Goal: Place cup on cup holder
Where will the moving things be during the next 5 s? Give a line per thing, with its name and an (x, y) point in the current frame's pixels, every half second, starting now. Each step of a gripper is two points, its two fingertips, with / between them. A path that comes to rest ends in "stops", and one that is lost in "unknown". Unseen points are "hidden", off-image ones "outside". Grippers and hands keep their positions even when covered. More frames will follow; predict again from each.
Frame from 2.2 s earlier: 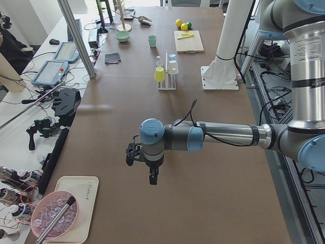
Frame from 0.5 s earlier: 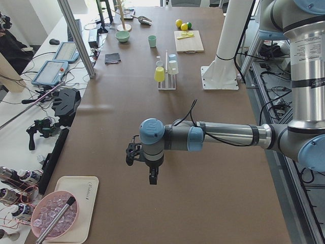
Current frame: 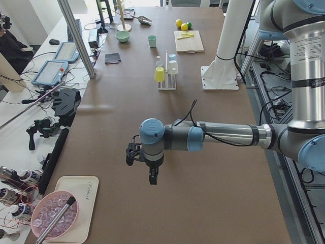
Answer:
robot's left gripper: (154, 181)/(156, 162) (154, 181)/(156, 162) (154, 181)/(156, 162) (154, 181)/(156, 162) (154, 181)/(156, 162) (154, 181)/(156, 162) (154, 181)/(156, 162) (154, 181)/(156, 162) (154, 181)/(156, 163) (152, 181)/(155, 163) (145, 175)/(149, 157)
robot's right gripper: (167, 5)/(168, 2) (164, 6)/(164, 2) (156, 12)/(155, 8) (150, 19)/(148, 15) (150, 30)/(147, 25) (149, 35)/(145, 30) (145, 37)/(141, 31) (144, 38)/(139, 33) (151, 40)/(145, 35) (151, 41)/(143, 37) (151, 44)/(143, 41)

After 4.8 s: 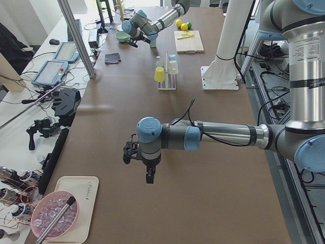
robot's left gripper: (151, 180)/(153, 161) (140, 169)/(145, 151) (128, 151)/(134, 135) (123, 142)/(131, 127) (122, 136)/(131, 123) (128, 132)/(137, 120) (129, 131)/(137, 121) (138, 131)/(145, 120) (145, 133)/(151, 123) (148, 138)/(154, 127) (154, 139)/(159, 129)
robot's right gripper: (150, 43)/(142, 40) (152, 43)/(144, 41) (154, 44)/(145, 42) (155, 44)/(147, 42) (156, 44)/(147, 42) (157, 43)/(148, 42) (157, 42)/(148, 41) (158, 41)/(149, 40) stops

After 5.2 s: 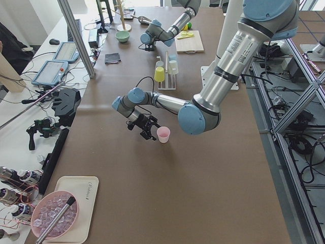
pink cup: (164, 134) (164, 134) (164, 134) (163, 133) (160, 128) (158, 123) (155, 117) (151, 109) (148, 102) (146, 93) (144, 87)
robot's left gripper: (156, 140)/(161, 129) (159, 141)/(163, 130) (160, 143)/(164, 132) (160, 143)/(165, 132) (163, 142)/(165, 134) (159, 135)/(162, 127) (151, 123)/(155, 116) (143, 113)/(149, 106) (138, 107)/(145, 101) (130, 97)/(139, 91) (131, 82)/(139, 75)
robot's right gripper: (158, 39)/(151, 39) (156, 38)/(149, 37) (153, 33)/(146, 33) (153, 27)/(146, 26) (153, 27)/(147, 26) (151, 32)/(145, 30) (152, 34)/(146, 33) (154, 32)/(148, 32) (155, 28)/(148, 29) (155, 26)/(148, 27) (156, 32)/(149, 33)

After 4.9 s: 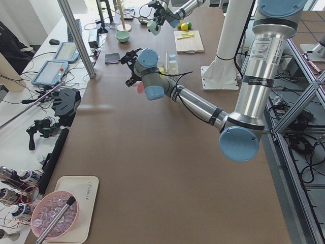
pink cup: (144, 87) hidden hidden hidden hidden hidden hidden hidden hidden hidden (174, 69)
green cup: (153, 28) (153, 34) (153, 40) (154, 45) (157, 50) (156, 50) (156, 51) (155, 51) (156, 52) (157, 53) (158, 54)
robot's left gripper: (130, 85)/(138, 78) (134, 73)/(142, 66) (137, 65)/(146, 58) (144, 62)/(153, 56) (149, 59)/(158, 55) (152, 55)/(161, 52) (158, 54)/(167, 51) (165, 51)/(173, 48) (171, 56)/(179, 53) (170, 59)/(178, 55) (168, 59)/(175, 55)
robot's right gripper: (156, 30)/(149, 31) (156, 39)/(149, 38) (154, 46)/(147, 43) (157, 53)/(149, 50) (160, 56)/(152, 53) (160, 56)/(152, 54) (158, 56)/(151, 53) (157, 56)/(150, 53) (158, 57)/(151, 54) (160, 58)/(152, 56) (161, 59)/(153, 56)

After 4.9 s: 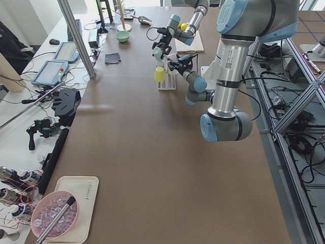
green cup: (158, 54) (158, 57) (158, 60) (158, 61) (158, 61) (158, 61) (158, 61) hidden hidden hidden (158, 61)
robot's left gripper: (168, 59)/(176, 56) (167, 58)/(174, 55) (167, 59)/(174, 56) (167, 62)/(174, 59) (167, 64)/(174, 60) (166, 65)/(176, 61) (164, 60)/(175, 56) (148, 61)/(160, 57) (131, 73)/(142, 69) (131, 94)/(142, 86) (137, 122)/(145, 111)
robot's right gripper: (161, 59)/(153, 56) (161, 58)/(153, 56) (162, 58)/(152, 54) (162, 58)/(152, 54) (163, 56)/(153, 53) (167, 49)/(157, 46) (167, 38)/(158, 34) (162, 33)/(156, 28) (156, 20)/(154, 15) (158, 10)/(159, 5) (163, 6)/(167, 1)

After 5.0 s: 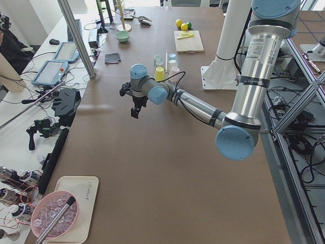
robot's left gripper: (138, 123)/(145, 112) (142, 147)/(146, 133) (146, 170)/(150, 154) (150, 184)/(154, 167) (150, 189)/(154, 171) (149, 189)/(153, 171) (148, 187)/(151, 169) stops

